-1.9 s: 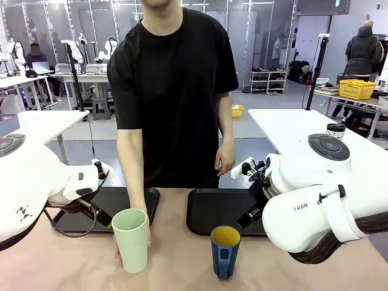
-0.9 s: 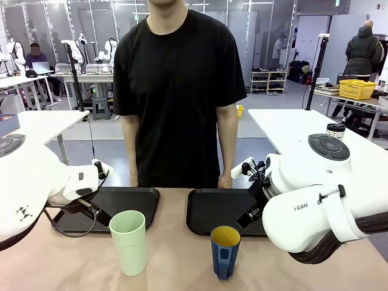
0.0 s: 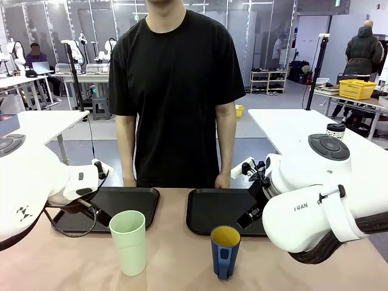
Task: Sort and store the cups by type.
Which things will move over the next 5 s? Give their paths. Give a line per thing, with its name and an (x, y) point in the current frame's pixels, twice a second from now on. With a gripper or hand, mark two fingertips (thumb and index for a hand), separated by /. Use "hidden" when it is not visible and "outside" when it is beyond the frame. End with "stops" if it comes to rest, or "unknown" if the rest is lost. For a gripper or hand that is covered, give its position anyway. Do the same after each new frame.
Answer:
hand on the left: (135, 191)/(132, 199) (134, 191)/(132, 199) (134, 191)/(132, 199) (134, 191)/(132, 199) (134, 191)/(132, 199) (133, 191)/(131, 199) (133, 191)/(130, 199) (133, 191)/(130, 199) (132, 184)/(129, 192) (132, 156)/(126, 165) (145, 156)/(131, 181)
hand on the right: (216, 189)/(219, 198) (215, 189)/(218, 198) (215, 189)/(218, 198) (214, 189)/(217, 198) (213, 189)/(216, 198) (212, 189)/(215, 198) (211, 189)/(214, 198) (211, 189)/(214, 198) (211, 189)/(214, 198) (211, 188)/(213, 196) (204, 185)/(205, 189)
robot's left gripper: (109, 224)/(90, 211) (109, 224)/(90, 211) (106, 216)/(86, 203) (111, 192)/(88, 177) (111, 190)/(88, 175) (100, 188)/(77, 174) (66, 186)/(42, 180) (68, 184)/(44, 179) stops
robot's right gripper: (263, 208)/(243, 224) (263, 208)/(243, 224) (264, 199)/(243, 214) (271, 169)/(244, 184) (271, 168)/(243, 183) (283, 166)/(254, 179) (314, 180)/(286, 185) (313, 187)/(286, 188) stops

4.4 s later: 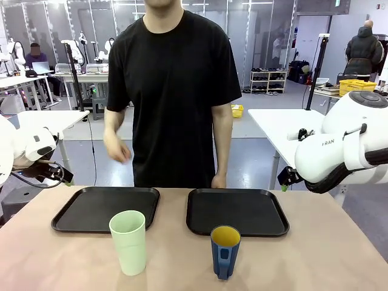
hand on the left: (130, 156)/(125, 162) (143, 156)/(130, 178) (147, 157)/(132, 180) (150, 157)/(133, 179) (152, 158)/(134, 178) (153, 158)/(134, 178) (150, 157)/(131, 177) stops
hand on the right: (212, 189)/(215, 198) (206, 186)/(207, 191) (208, 186)/(209, 192) (213, 188)/(215, 195) (218, 190)/(220, 198) stops
robot's left gripper: (69, 184)/(45, 179) (69, 184)/(45, 179) (69, 184)/(45, 179) (69, 184)/(45, 179) (69, 184)/(45, 179) (53, 198)/(44, 179) (33, 208)/(39, 183) (34, 208)/(40, 184) (42, 235)/(51, 209) (54, 238)/(63, 213) (63, 258)/(79, 232)

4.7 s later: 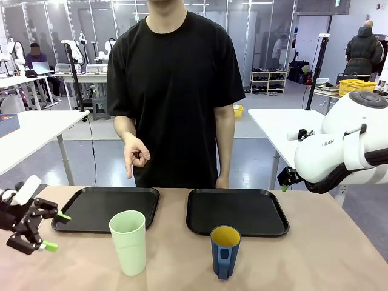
hand on the left: (149, 158)/(129, 178) (150, 158)/(131, 178) (151, 158)/(132, 177) (152, 157)/(134, 177) (153, 157)/(135, 177) (155, 157)/(138, 178) (156, 158)/(139, 178) (156, 159)/(138, 179) stops
robot's left gripper: (56, 249)/(68, 223) (73, 249)/(86, 225) (72, 251)/(86, 226) (76, 251)/(90, 227) (95, 255)/(108, 231) (104, 262)/(119, 238) (114, 259)/(128, 236) (119, 258)/(132, 235) (128, 252)/(140, 229) (135, 255)/(147, 232) (143, 251)/(150, 236)

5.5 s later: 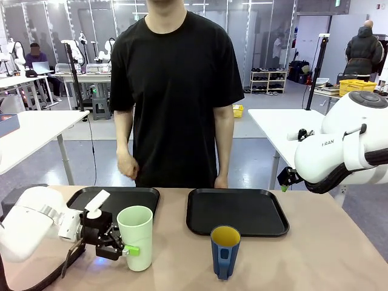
light green cup: (136, 237) (118, 218) (113, 215) (114, 215) (114, 216) (118, 215) (135, 205) (166, 194) (188, 186) (187, 186) (206, 181)
hand on the left: (138, 170)/(133, 179) (135, 190)/(132, 199) (134, 190)/(132, 198) (132, 190)/(130, 198) (130, 190)/(128, 198) (128, 190)/(126, 198) (127, 190)/(126, 198) (130, 190)/(128, 199) (132, 190)/(131, 199) stops
hand on the right: (215, 189)/(217, 198) (211, 189)/(214, 198) (212, 189)/(214, 198) (207, 178)/(213, 190) (202, 166)/(212, 182) (198, 157)/(211, 177) (197, 159)/(209, 179) (198, 161)/(209, 181) stops
robot's left gripper: (140, 251)/(150, 231) (124, 233)/(134, 213) (118, 229)/(127, 208) (119, 231)/(128, 211) (119, 231)/(128, 211) (119, 231)/(128, 211) (129, 226)/(138, 206) (178, 196)/(181, 180) (191, 194)/(193, 180) (192, 194)/(194, 180) (212, 189)/(213, 176)

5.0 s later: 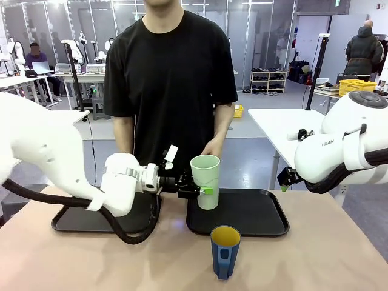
light green cup: (206, 181) (214, 179) (217, 187) (217, 192) (217, 193) (217, 193) (216, 193) (213, 195) (210, 195) stops
hand on the right: (199, 161)/(209, 181) (199, 161)/(210, 181) (199, 161)/(210, 181) (199, 160)/(210, 180) (199, 160)/(210, 180) (199, 160)/(209, 180) (201, 162)/(210, 178) (208, 172)/(214, 176) (220, 186)/(222, 192) stops
robot's left gripper: (212, 189)/(213, 176) (220, 186)/(220, 174) (223, 192)/(222, 181) (222, 199)/(221, 187) (221, 201)/(220, 188) (219, 203)/(218, 190) (214, 202)/(214, 188) (198, 199)/(199, 184) (184, 192)/(185, 177) (179, 196)/(180, 180) (179, 196)/(180, 181)

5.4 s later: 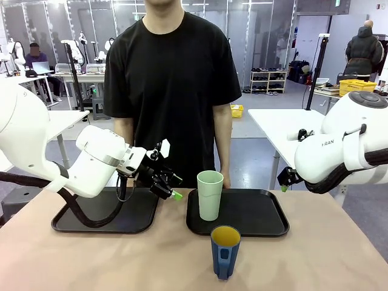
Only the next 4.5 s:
hand on the left: (135, 190)/(133, 199) (135, 190)/(133, 199) (136, 191)/(133, 199) (135, 191)/(133, 199) (135, 191)/(133, 199) (127, 189)/(125, 198) (123, 189)/(120, 198) (127, 190)/(125, 199) (133, 191)/(131, 199) (134, 191)/(132, 199)
hand on the right: (221, 187)/(222, 193) (220, 187)/(222, 193) (219, 187)/(221, 193) (218, 187)/(221, 193) (211, 76)/(217, 72) (207, 121)/(215, 134) (203, 161)/(213, 183) (203, 166)/(213, 189) (205, 169)/(215, 193) (207, 169)/(216, 193)
robot's left gripper: (179, 196)/(180, 180) (149, 198)/(153, 181) (65, 207)/(76, 188) (46, 209)/(57, 190) stops
robot's right gripper: (312, 187)/(285, 188) (312, 187)/(285, 188) (312, 187)/(285, 188) (312, 187)/(285, 188) (312, 187)/(285, 188) (312, 187)/(285, 188) (312, 187)/(285, 188) (310, 182)/(288, 191) (304, 176)/(300, 198) (302, 176)/(303, 198)

